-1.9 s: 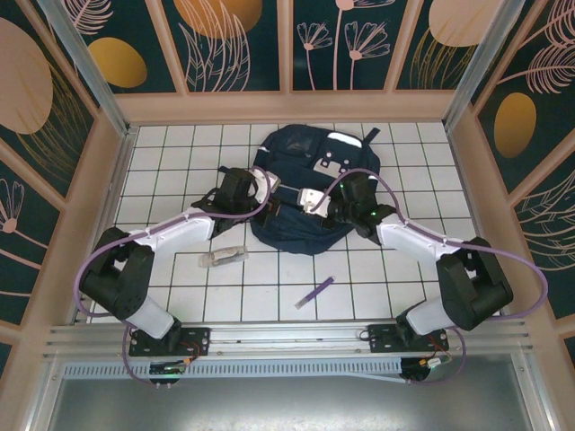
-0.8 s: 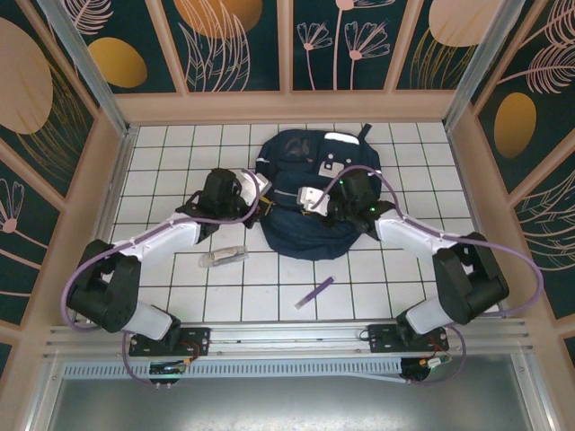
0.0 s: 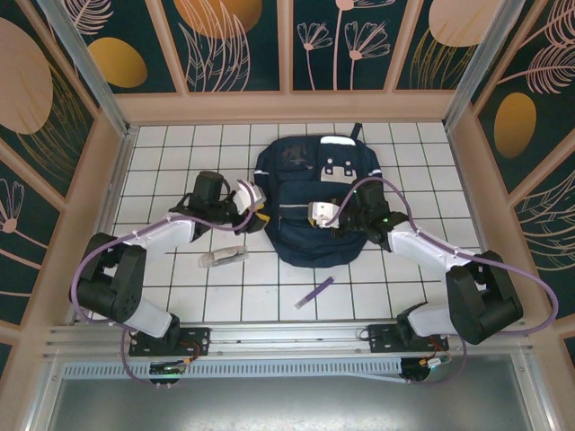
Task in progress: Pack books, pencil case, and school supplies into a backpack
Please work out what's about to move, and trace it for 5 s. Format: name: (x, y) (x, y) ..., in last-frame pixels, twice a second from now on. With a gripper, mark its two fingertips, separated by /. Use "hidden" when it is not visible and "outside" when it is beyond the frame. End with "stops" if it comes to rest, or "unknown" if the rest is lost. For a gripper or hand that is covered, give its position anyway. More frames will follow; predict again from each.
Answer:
clear plastic case: (224, 257) (224, 257) (224, 257) (224, 257) (224, 257) (224, 257) (224, 257) (224, 257) (232, 260) (283, 222) (332, 186)
left gripper: (268, 220)/(261, 205) (282, 224)/(279, 217) (277, 218)/(268, 202) (271, 213)/(257, 186) (264, 207)/(242, 174) (248, 197)/(214, 176) (227, 188)/(191, 175) (218, 182)/(186, 174) (231, 192)/(203, 181) (257, 219)/(239, 189) (286, 231)/(280, 205)
right gripper: (309, 221)/(309, 217) (309, 221)/(309, 217) (307, 218)/(308, 213) (306, 215)/(306, 208) (303, 214)/(305, 204) (296, 222)/(300, 201) (272, 245)/(274, 215) (242, 264)/(242, 237) (247, 263)/(246, 251) (296, 231)/(299, 224) (341, 203)/(347, 197)

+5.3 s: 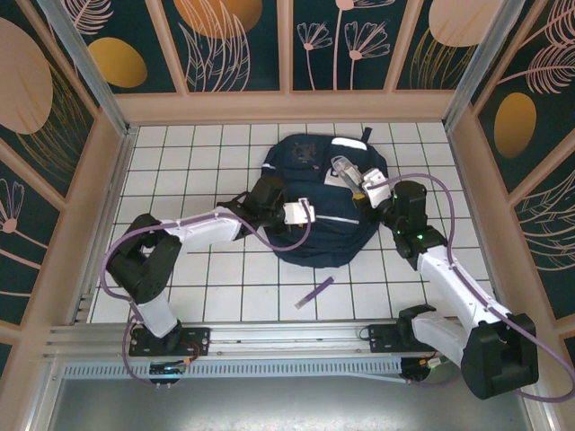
navy blue backpack: (323, 198) (327, 193) (328, 189) (328, 185) (328, 182) (328, 180) (324, 180) (311, 182) stops
clear plastic case: (349, 177) (329, 213) (328, 212) hidden hidden (334, 203) (332, 200) (323, 185) (323, 186) (318, 188) (318, 188)
slim purple pencil-lead tube: (314, 293) (314, 293) (314, 293) (314, 293) (314, 293) (314, 293) (314, 293) (314, 293) (314, 293) (315, 290) (318, 267)
left gripper: (303, 228)/(302, 217) (304, 201)/(303, 197) (310, 188)/(309, 184) (317, 202)/(314, 193) (322, 215)/(318, 205) (322, 203)/(321, 199) (325, 182)/(323, 179) (320, 182)/(320, 179) (316, 182)/(315, 179) (312, 183)/(311, 180) (311, 183)/(310, 180)
right gripper: (355, 197)/(362, 192) (341, 228)/(346, 219) (334, 217)/(339, 210) (345, 212)/(348, 203) (353, 214)/(355, 202) (342, 220)/(343, 209) (329, 215)/(330, 205) (318, 203)/(320, 193) (306, 250)/(314, 221) (318, 297)/(317, 279) (320, 269)/(320, 264)

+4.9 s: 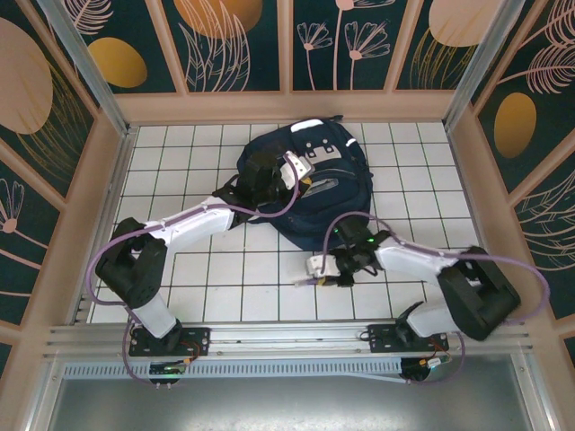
navy blue backpack: (307, 183) (307, 183) (307, 183) (307, 183) (307, 183) (301, 200) (296, 217) (290, 229) (287, 224) stops
slim purple pencil-lead tube: (315, 281) (329, 210) hidden hidden hidden hidden hidden hidden hidden hidden hidden
left gripper: (311, 183)/(310, 180) (311, 184)/(310, 181) (311, 184)/(310, 181) (321, 180)/(303, 151) (303, 180)/(296, 163) (310, 207)/(307, 189) (318, 235)/(317, 216) (323, 254)/(324, 237) (320, 238)/(320, 234) (316, 228)/(315, 224) (317, 228)/(316, 224)
right gripper: (318, 283)/(318, 277) (328, 215)/(328, 208) (325, 218)/(330, 190) (356, 189)/(388, 180) (349, 204)/(354, 190) (349, 203)/(354, 189) (349, 203)/(353, 188) (347, 206)/(351, 193) (337, 227)/(338, 219) (328, 233)/(328, 227) (326, 233)/(326, 228)

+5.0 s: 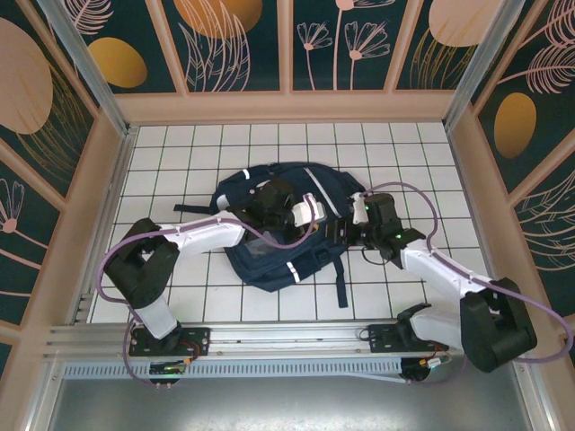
navy blue backpack: (285, 224) (281, 224) (268, 216) (286, 181) (293, 179) (288, 180) (282, 179) (277, 176) (271, 180) (269, 182) (266, 185)
left gripper: (317, 228)/(316, 224) (313, 226)/(312, 223) (286, 224)/(286, 221) (266, 191)/(267, 188) (267, 192)/(267, 188) (275, 201)/(274, 196) (262, 191)/(262, 187) (241, 171)/(242, 167) (232, 186)/(232, 182) (231, 198)/(230, 194) (228, 199)/(226, 195)
right gripper: (326, 233)/(326, 228) (330, 225)/(330, 221) (330, 216)/(329, 212) (308, 221)/(306, 216) (297, 224)/(295, 219) (289, 225)/(288, 220) (291, 222)/(289, 218) (298, 216)/(296, 212) (271, 218)/(269, 214) (270, 220)/(268, 216) (277, 224)/(275, 220)

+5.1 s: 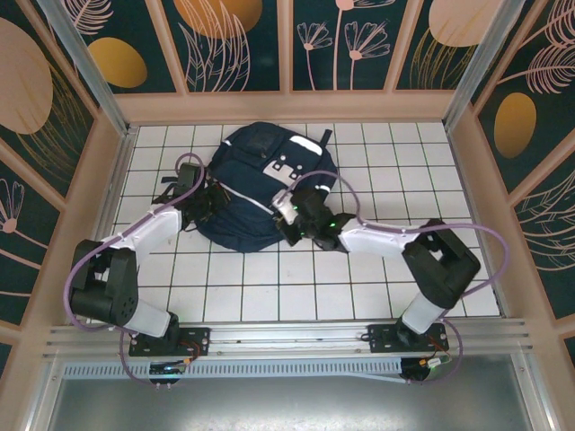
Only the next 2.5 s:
left gripper: (227, 199)/(226, 195) (241, 202)/(241, 196) (211, 183)/(162, 180) (205, 188)/(156, 188) (198, 194)/(151, 197) (194, 197)/(147, 202)
right gripper: (279, 225)/(277, 221) (296, 212)/(295, 207) (367, 179)/(405, 175) (373, 185)/(412, 182) (380, 192)/(418, 188) (385, 196)/(422, 192)

